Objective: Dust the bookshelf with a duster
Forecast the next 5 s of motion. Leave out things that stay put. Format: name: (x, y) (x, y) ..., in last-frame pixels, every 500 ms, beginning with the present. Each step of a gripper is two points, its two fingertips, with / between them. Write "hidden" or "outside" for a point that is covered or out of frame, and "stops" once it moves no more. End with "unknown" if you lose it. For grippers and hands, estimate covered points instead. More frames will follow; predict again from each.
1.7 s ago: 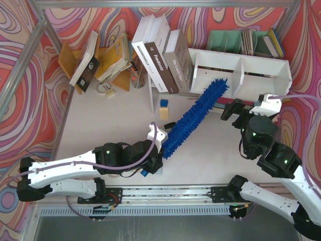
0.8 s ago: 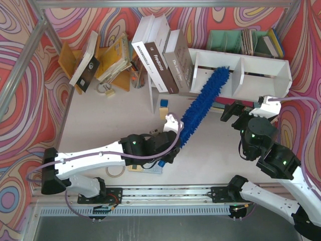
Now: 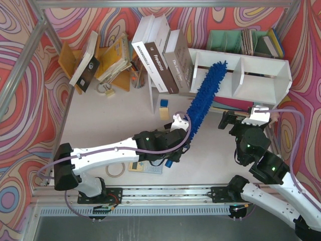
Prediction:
blue fluffy duster: (198, 110) (190, 109) (194, 108) (195, 108) (195, 110) (196, 111) (201, 114) (192, 109) (203, 111) (199, 110) (194, 109)
robot's left gripper: (176, 153)/(181, 155) (167, 149)/(172, 151) (173, 147)/(178, 149) (170, 142)/(176, 144) (174, 150)/(178, 152) (173, 153)/(178, 155) (175, 152)/(180, 155) (164, 149)/(169, 151) (179, 153)/(184, 155) (175, 152)/(180, 154) (166, 150)/(170, 152)

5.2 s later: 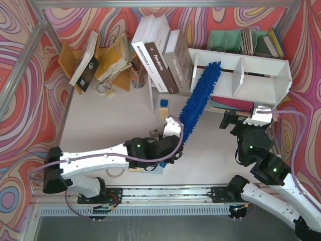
blue fluffy duster: (193, 109) (191, 107) (190, 105) (189, 101) (191, 104) (199, 110) (213, 107) (232, 104) (248, 113) (240, 116) (245, 111)
robot's left gripper: (171, 151)/(176, 153) (181, 151)/(186, 153) (167, 146)/(172, 148) (166, 141)/(171, 143) (170, 149)/(175, 151) (178, 151)/(182, 154) (183, 150)/(187, 152) (199, 142)/(203, 146) (211, 152)/(215, 155) (205, 152)/(209, 155) (212, 148)/(216, 151)
robot's right gripper: (227, 111)/(249, 115) (227, 111)/(249, 115) (227, 111)/(249, 115) (228, 111)/(250, 115) (228, 111)/(250, 115) (228, 111)/(250, 115) (237, 105)/(259, 110) (251, 92)/(273, 100) (254, 93)/(276, 101) (250, 95)/(271, 103) (248, 95)/(270, 104)

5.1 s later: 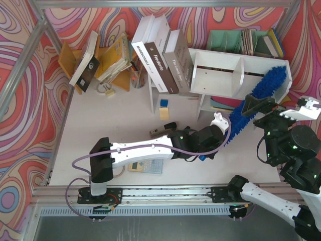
blue fluffy duster: (246, 109) (246, 107) (246, 106) (247, 108) (248, 110) (248, 112) (249, 113) (247, 113) (238, 112) (245, 115) (234, 110)
robot's left gripper: (214, 147)/(218, 150) (214, 146)/(219, 149) (214, 142)/(218, 145) (224, 145)/(229, 147) (225, 151)/(231, 152) (225, 151)/(230, 153) (215, 148)/(220, 150) (221, 151)/(227, 153) (208, 146)/(213, 149) (214, 150)/(219, 154) (202, 144)/(207, 147)

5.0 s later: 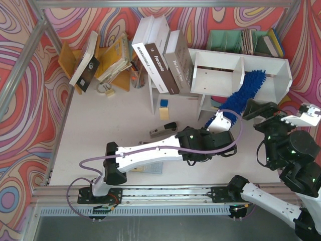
blue fluffy duster: (234, 109) (238, 100) (238, 104) (238, 110) (238, 116) (238, 122) (225, 129) (220, 138) (217, 135) (202, 126) (207, 126)
robot's left gripper: (202, 144)/(207, 147) (204, 141)/(209, 144) (205, 145)/(210, 148) (205, 144)/(210, 147) (199, 148)/(203, 152) (197, 154)/(201, 158) (178, 159)/(181, 164) (178, 164)/(181, 168) (177, 161)/(181, 166) (172, 155)/(176, 158) (166, 154)/(170, 157)
robot's right gripper: (250, 100)/(270, 109) (251, 100)/(270, 110) (251, 101)/(271, 110) (251, 100)/(271, 110) (249, 102)/(269, 111) (251, 102)/(270, 111) (252, 101)/(272, 111) (242, 103)/(264, 111) (237, 105)/(260, 111) (236, 109)/(259, 113) (235, 109)/(258, 113)

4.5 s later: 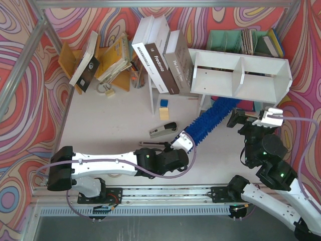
blue fluffy duster: (202, 126) (208, 126) (214, 125) (203, 121) (209, 119) (205, 120) (213, 118) (204, 118) (201, 117) (221, 119) (220, 116)
robot's left gripper: (172, 155)/(175, 158) (166, 154)/(170, 158) (184, 152)/(187, 155) (176, 150)/(180, 154) (181, 149)/(185, 152) (181, 150)/(185, 153) (179, 151)/(183, 153) (184, 150)/(188, 152) (177, 150)/(181, 153) (200, 150)/(205, 153) (187, 147)/(191, 150)

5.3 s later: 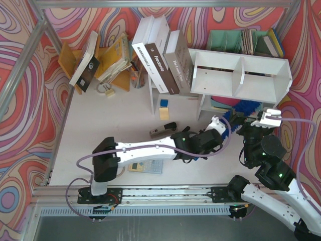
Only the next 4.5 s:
blue fluffy duster: (233, 118) (235, 122) (234, 125) (230, 129) (229, 134) (229, 135) (221, 129) (213, 123) (197, 118) (202, 115)
robot's left gripper: (205, 147)/(209, 150) (205, 153)/(209, 156) (203, 153)/(207, 156) (195, 158)/(199, 162) (195, 159)/(199, 163) (196, 160)/(199, 164) (193, 160)/(196, 164) (186, 152)/(190, 156) (175, 149)/(180, 152) (181, 150)/(186, 152)

